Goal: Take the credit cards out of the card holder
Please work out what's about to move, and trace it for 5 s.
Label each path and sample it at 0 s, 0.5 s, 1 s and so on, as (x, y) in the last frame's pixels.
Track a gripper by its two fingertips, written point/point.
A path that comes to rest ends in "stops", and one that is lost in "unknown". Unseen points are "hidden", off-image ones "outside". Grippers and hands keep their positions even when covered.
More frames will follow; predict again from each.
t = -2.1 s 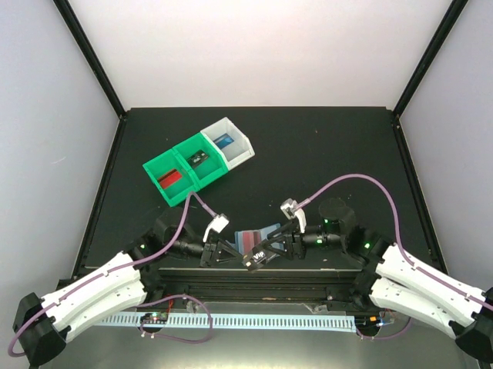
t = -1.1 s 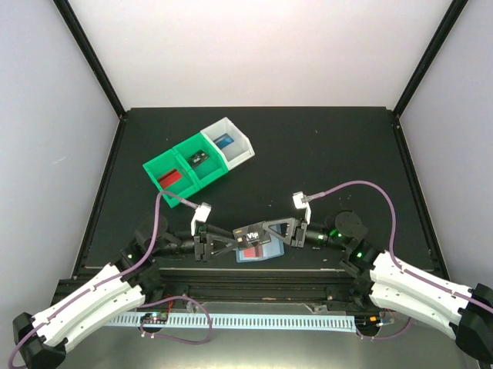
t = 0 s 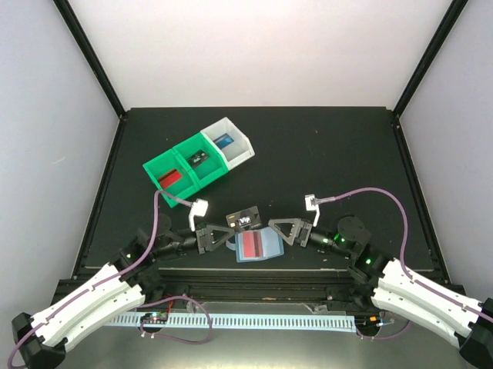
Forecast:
black VIP card: (243, 220) (226, 196) (209, 171) (198, 154) (197, 155) (197, 156) (197, 157) stops
left gripper: (234, 231)/(233, 233) (220, 204)/(220, 206) (206, 177)/(206, 179) (195, 158)/(196, 160) (194, 155)/(195, 157) (195, 155)/(196, 157) (196, 154)/(195, 157) (198, 151)/(194, 158) (197, 146)/(193, 153) (199, 140)/(195, 147) (204, 160)/(199, 168)
right gripper: (268, 222)/(272, 226) (269, 226)/(274, 226) (273, 227)/(278, 223) (278, 223)/(282, 220) (280, 223)/(285, 220) (280, 221)/(284, 218) (280, 220)/(284, 217) (281, 219)/(285, 216) (283, 219)/(288, 215) (283, 220)/(287, 217) (278, 226)/(283, 223)

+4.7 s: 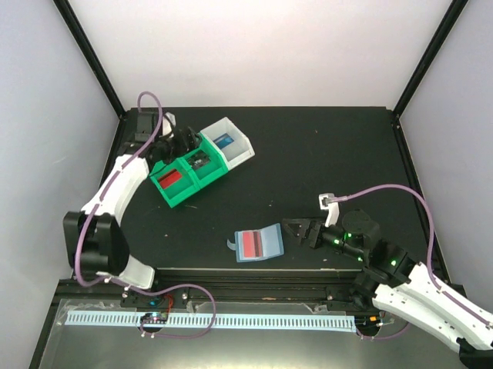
left gripper: (202, 138)/(197, 145) (206, 180)/(200, 188) (219, 217)/(213, 225) (222, 235)/(216, 242) (225, 237)/(219, 244) (230, 239)/(225, 245) (240, 241)/(233, 247) (245, 240)/(236, 246) stops
right gripper: (281, 222)/(286, 219) (275, 229)/(280, 226) (261, 243)/(267, 239) (253, 245)/(257, 241) (253, 245)/(257, 242) (254, 246)/(257, 244) (254, 249)/(256, 247) stops

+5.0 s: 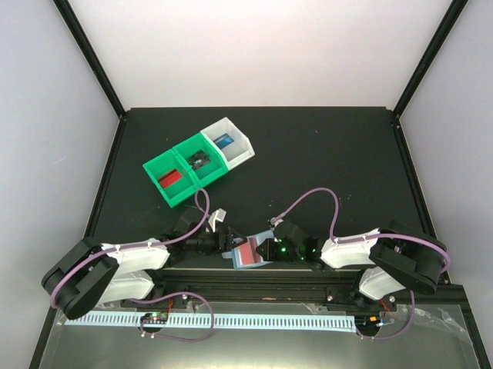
blue card holder: (253, 250) (253, 250) (253, 249) (253, 249) (253, 249) (247, 247) (245, 243) stops
red and white card: (249, 251) (249, 251) (249, 251) (249, 250) (248, 249) (248, 246) (247, 242) (251, 241) stops
left gripper: (247, 241)/(239, 245) (249, 239)/(240, 244) (250, 236)/(242, 241) (250, 238)/(242, 243) (251, 238)/(243, 243) (248, 233)/(241, 238) (250, 229)/(244, 233) (257, 230)/(250, 235) (257, 232)/(250, 237) (256, 234)/(249, 239) (254, 236)/(247, 241)
right gripper: (255, 250)/(257, 248) (255, 250)/(257, 248) (255, 250)/(257, 248) (255, 250)/(257, 248) (254, 249)/(257, 247) (250, 245)/(252, 243) (247, 242)/(250, 240) (254, 239)/(256, 237) (260, 235)/(263, 233) (260, 236)/(262, 233) (257, 241)/(260, 238)

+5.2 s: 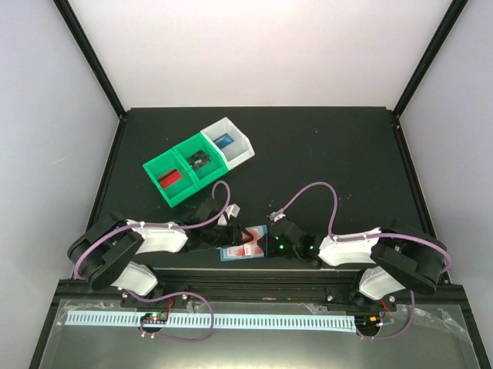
red and white card: (253, 241) (251, 241) (250, 241) (245, 238) (240, 234) (242, 235) (246, 246) (247, 254) (247, 256) (247, 256) (245, 245)
left gripper: (253, 238)/(246, 242) (251, 239)/(247, 242) (249, 240)/(247, 241) (244, 237)/(243, 239) (239, 232)/(237, 235) (240, 234)/(238, 236) (244, 244)/(242, 246) (245, 250)/(243, 253) (244, 253)/(243, 255) (244, 253)/(243, 255) (240, 239)/(239, 241)
right gripper: (257, 243)/(259, 241) (257, 243)/(259, 241) (257, 243)/(259, 241) (260, 242)/(262, 240) (264, 239)/(267, 237) (265, 241)/(270, 234) (260, 252)/(268, 237) (255, 251)/(263, 236) (253, 248)/(259, 234) (251, 248)/(256, 241) (251, 239)/(253, 238)

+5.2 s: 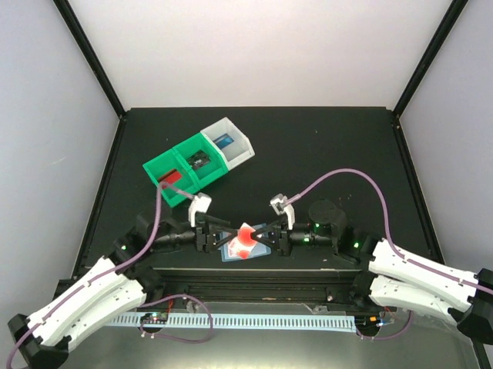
red and white card: (243, 240) (240, 214) (240, 205) (241, 206) (238, 205) (234, 196) (210, 180) (184, 174) (171, 173) (166, 169) (167, 169)
left gripper: (237, 232)/(236, 234) (227, 219)/(227, 221) (228, 212)/(227, 215) (228, 212)/(227, 214) (225, 212)/(224, 214) (222, 203)/(221, 206) (200, 185)/(200, 188) (177, 177)/(177, 179) (166, 174)/(166, 176) (161, 167)/(161, 170) (162, 167)/(162, 169)
right gripper: (250, 234)/(252, 236) (250, 212)/(251, 214) (251, 202)/(253, 205) (251, 205)/(253, 206) (253, 206)/(257, 210) (261, 219)/(267, 219) (269, 226)/(280, 221) (275, 229)/(285, 222) (274, 228)/(285, 221) (269, 224)/(282, 215) (264, 222)/(279, 213)

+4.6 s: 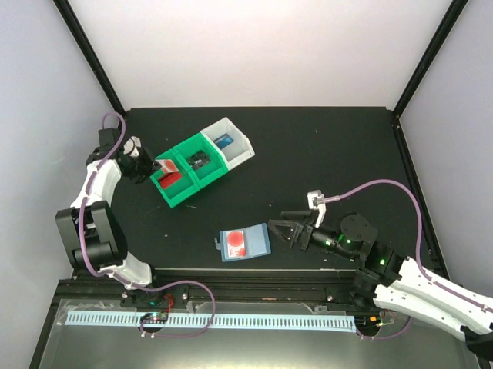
red and white card: (166, 167) (168, 171) (170, 175) (171, 177) (172, 181) (172, 181) hidden (172, 181) stops
left gripper: (160, 165)/(160, 167) (162, 168)/(162, 171) (164, 171)/(162, 175) (165, 168)/(161, 174) (168, 156)/(161, 165) (186, 151)/(176, 160) (215, 180)/(203, 190) (224, 211)/(215, 218) (230, 232)/(224, 235) (230, 240)/(228, 242) (231, 241)/(229, 243)
right gripper: (267, 223)/(281, 214) (263, 221)/(278, 212) (260, 220)/(276, 211) (260, 219)/(276, 211) (258, 222)/(274, 214) (251, 227)/(260, 223) (242, 234)/(248, 231) (240, 241)/(243, 238) stops

